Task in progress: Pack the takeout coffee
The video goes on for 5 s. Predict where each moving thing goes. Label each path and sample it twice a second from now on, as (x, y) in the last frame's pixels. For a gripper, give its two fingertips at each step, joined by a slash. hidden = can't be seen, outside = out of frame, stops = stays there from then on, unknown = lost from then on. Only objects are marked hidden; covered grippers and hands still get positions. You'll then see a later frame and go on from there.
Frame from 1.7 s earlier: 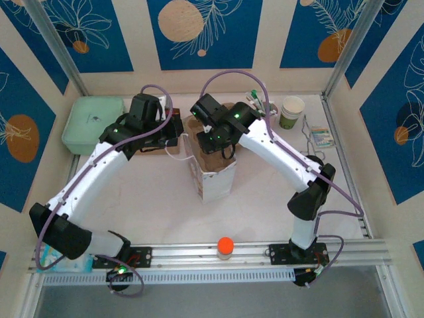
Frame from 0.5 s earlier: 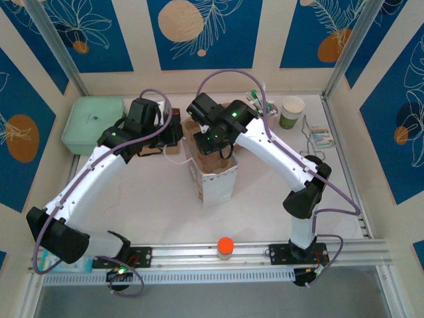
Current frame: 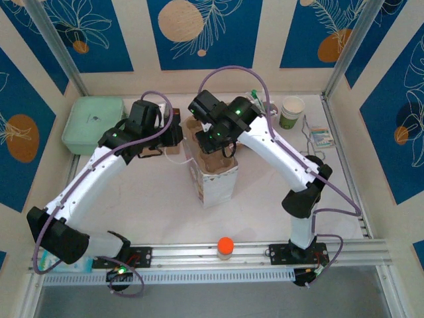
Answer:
brown pulp cup carrier: (209, 145) (209, 149) (209, 154) (210, 157) (210, 160) (210, 162) (210, 164) (209, 166) (208, 168) stops
robot's right gripper: (207, 146)/(213, 143) (208, 151)/(214, 149) (208, 154)/(213, 151) (207, 160)/(213, 157) (207, 162)/(212, 160) (207, 166)/(212, 164) (207, 171)/(212, 169) (208, 175)/(212, 173) (209, 178)/(213, 176) stops

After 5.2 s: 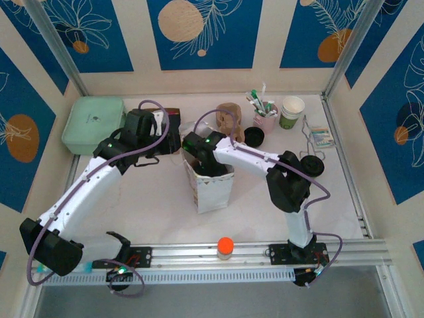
robot's left gripper: (172, 141)/(179, 140) (175, 141)/(176, 140) (172, 140)/(178, 140) (177, 126)/(186, 127) (176, 134)/(183, 135) (177, 134)/(179, 134) (177, 135)/(179, 135) (178, 136)/(179, 136) (177, 136)/(179, 136) stops
robot's right gripper: (209, 180)/(213, 179) (212, 185)/(216, 183) (211, 186)/(215, 185) (210, 186)/(214, 185) (210, 186)/(214, 184) (209, 188)/(213, 186) (209, 188)/(213, 186) (208, 188)/(213, 185) (204, 191)/(217, 184) (202, 187)/(219, 179) (197, 175)/(216, 167)

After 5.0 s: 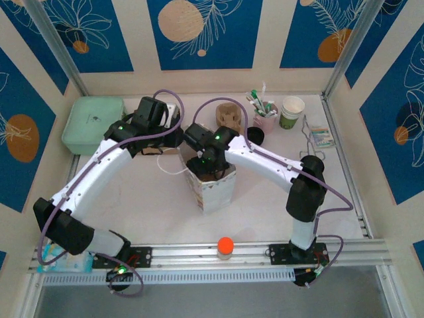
white paper bag: (208, 168) (207, 169) (206, 169) (204, 167) (197, 160) (191, 152) (192, 142) (201, 142) (207, 160) (213, 165) (215, 164)
brown pulp cup carrier: (207, 175) (207, 175) (206, 176) (204, 171) (197, 158) (191, 144) (194, 133) (202, 143) (201, 166) (211, 171) (213, 172)
robot's left gripper: (174, 135)/(181, 136) (168, 135)/(183, 136) (165, 137)/(181, 139) (176, 142)/(179, 142) (171, 133)/(171, 133) (170, 141)/(170, 141) (171, 143)/(171, 143) (173, 125)/(173, 125) (188, 127)/(188, 127) stops
robot's right gripper: (197, 175)/(216, 167) (191, 155)/(213, 147) (220, 135)/(243, 129) (221, 147)/(225, 146) (221, 149)/(221, 149) (217, 150)/(218, 150) (215, 139)/(216, 139) (228, 137)/(228, 137) (231, 156)/(231, 156) (237, 151)/(237, 151) (237, 149)/(237, 149)

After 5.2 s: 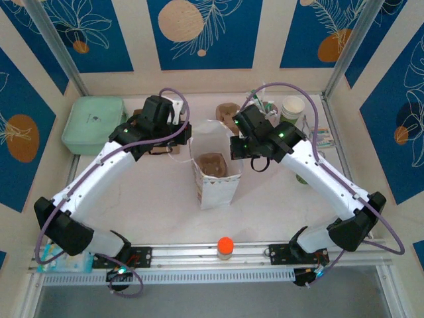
robot's left gripper: (189, 130)/(189, 130) (182, 129)/(194, 130) (174, 128)/(197, 131) (162, 125)/(185, 130) (156, 136)/(179, 142) (155, 143)/(179, 149) (156, 147)/(179, 152) stops
robot's right gripper: (238, 148)/(238, 148) (229, 145)/(243, 143) (226, 143)/(253, 139) (237, 135)/(266, 131) (272, 122)/(303, 126) (302, 146)/(329, 159) (309, 151)/(327, 172) (313, 152)/(327, 174) (310, 154)/(323, 175) (307, 154)/(321, 175) (306, 156)/(320, 175)

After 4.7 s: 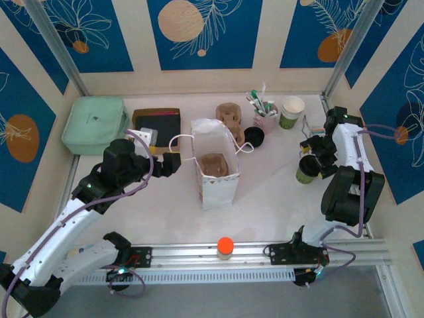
green coffee cup with black lid: (309, 170) (309, 169) (308, 169) (308, 169) (308, 169) (307, 169) (306, 168) (303, 169) (293, 163) (284, 150) (275, 143)
robot's right gripper: (306, 155)/(320, 175) (304, 158)/(319, 176) (303, 158)/(319, 176) (302, 161)/(318, 178) (304, 162)/(318, 179) (303, 163)/(317, 178) (303, 163)/(316, 177) (301, 164)/(315, 178) (287, 156)/(305, 167) (277, 142)/(297, 150) (271, 131)/(293, 137)

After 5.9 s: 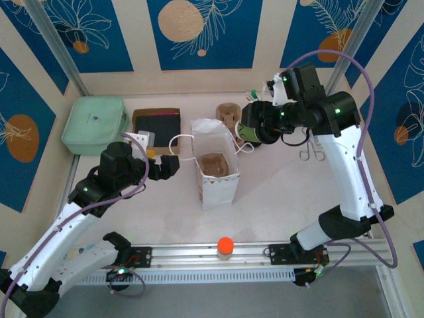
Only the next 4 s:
green coffee cup with black lid: (257, 131) (241, 138) (225, 144) (221, 148) (219, 151) (217, 153) (214, 154) (216, 159) (218, 166)
robot's left gripper: (155, 152)/(177, 156) (160, 151)/(182, 156) (168, 138)/(191, 143) (177, 123)/(197, 127) (183, 126)/(195, 128) (184, 129)/(192, 131) (182, 134)/(188, 135) stops
robot's right gripper: (245, 119)/(267, 123) (217, 132)/(240, 131) (208, 141)/(231, 136) (210, 144)/(234, 138) (208, 150)/(231, 145) (201, 151)/(224, 145) (199, 152)/(221, 145) (203, 157)/(224, 148) (206, 165)/(227, 156)

